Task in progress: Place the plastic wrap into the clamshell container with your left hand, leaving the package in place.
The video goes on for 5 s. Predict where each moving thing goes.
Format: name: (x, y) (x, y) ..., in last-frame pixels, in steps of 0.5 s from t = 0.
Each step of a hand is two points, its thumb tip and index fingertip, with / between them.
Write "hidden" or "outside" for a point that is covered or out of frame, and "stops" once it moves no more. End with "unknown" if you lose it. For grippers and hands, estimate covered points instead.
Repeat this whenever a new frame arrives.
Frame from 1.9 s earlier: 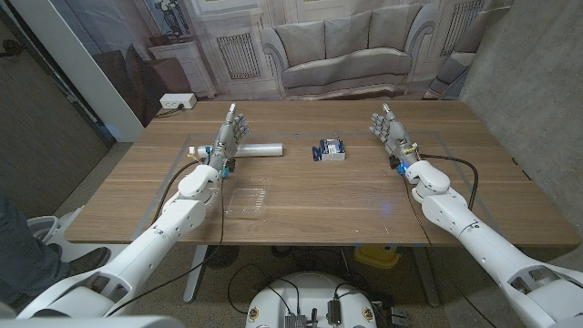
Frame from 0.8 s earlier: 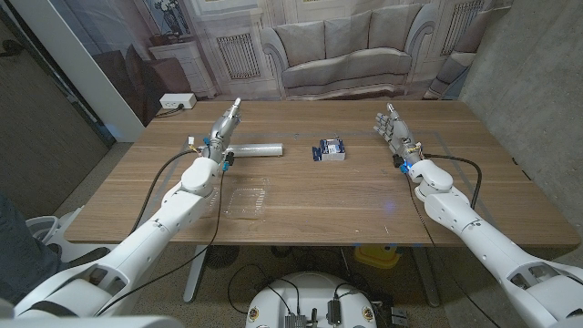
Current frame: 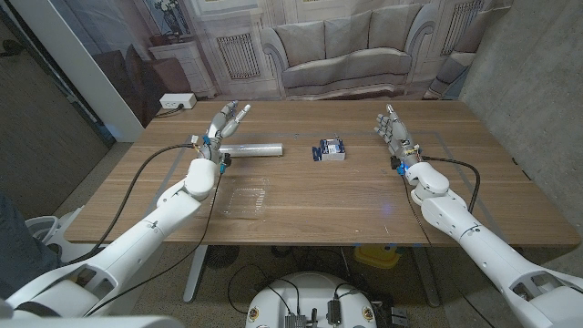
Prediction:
left robot hand: (249, 106)/(236, 102) (251, 109)/(233, 99) (252, 117)/(229, 99) (252, 125)/(230, 101) (255, 132)/(236, 105) (257, 139)/(243, 110) (259, 146)/(249, 116) (261, 153)/(253, 123) (261, 157)/(256, 131) (264, 158)/(257, 134) (265, 161)/(259, 141)
right robot hand: (389, 105)/(379, 116) (389, 104)/(380, 115) (388, 101)/(379, 113) (388, 97)/(380, 108) (403, 91)/(395, 102) (414, 90)/(405, 101) (419, 92)/(409, 103) (421, 95)/(410, 107) (421, 96)/(410, 108) stops

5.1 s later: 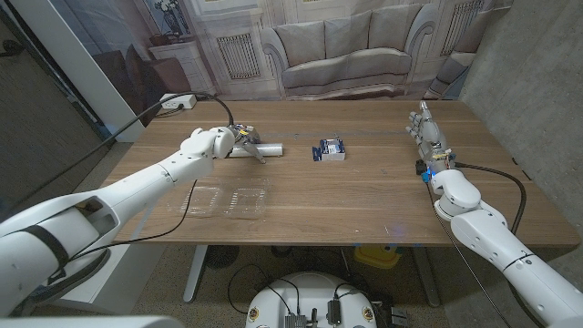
plastic wrap roll: (240, 150) (240, 152) (236, 143) (232, 133) (229, 128) (226, 136) (226, 150) (225, 161) (224, 168) (221, 172) (219, 176)
left robot hand: (265, 162)/(260, 142) (264, 158)/(259, 141) (259, 150)/(257, 132) (254, 143)/(255, 123) (251, 138)/(252, 117) (249, 144)/(248, 122) (250, 155)/(247, 130) (250, 164)/(245, 137) (249, 169)/(244, 141) (247, 172)/(244, 144) (245, 176)/(243, 147)
right robot hand: (423, 101)/(412, 113) (424, 104)/(414, 116) (429, 103)/(418, 115) (434, 102)/(423, 114) (441, 102)/(430, 115) (444, 102)/(433, 115) (445, 102)/(435, 114) (448, 102)/(436, 113) (450, 103)/(438, 114) (451, 104)/(440, 117) (452, 106)/(441, 119)

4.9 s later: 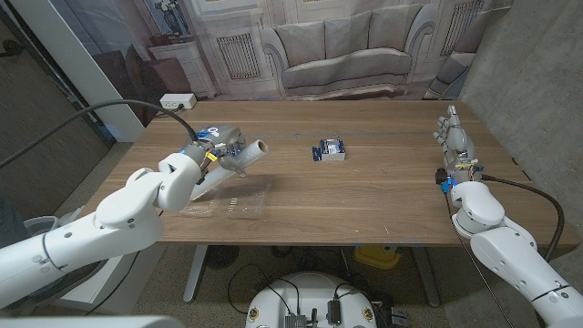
plastic wrap roll: (220, 175) (219, 180) (221, 186) (226, 186) (230, 184) (231, 177) (235, 173) stops
clear clamshell container: (224, 198) (223, 198) (219, 196) (219, 195) (222, 193) (223, 188) stops
left robot hand: (245, 175)/(243, 146) (243, 180)/(242, 153) (244, 189)/(246, 163) (249, 194)/(251, 169) (252, 196)/(255, 172) (249, 192)/(259, 171) (249, 190)/(262, 171) (250, 189)/(263, 169) (252, 188)/(263, 168) (255, 187)/(263, 168) (258, 185)/(262, 168)

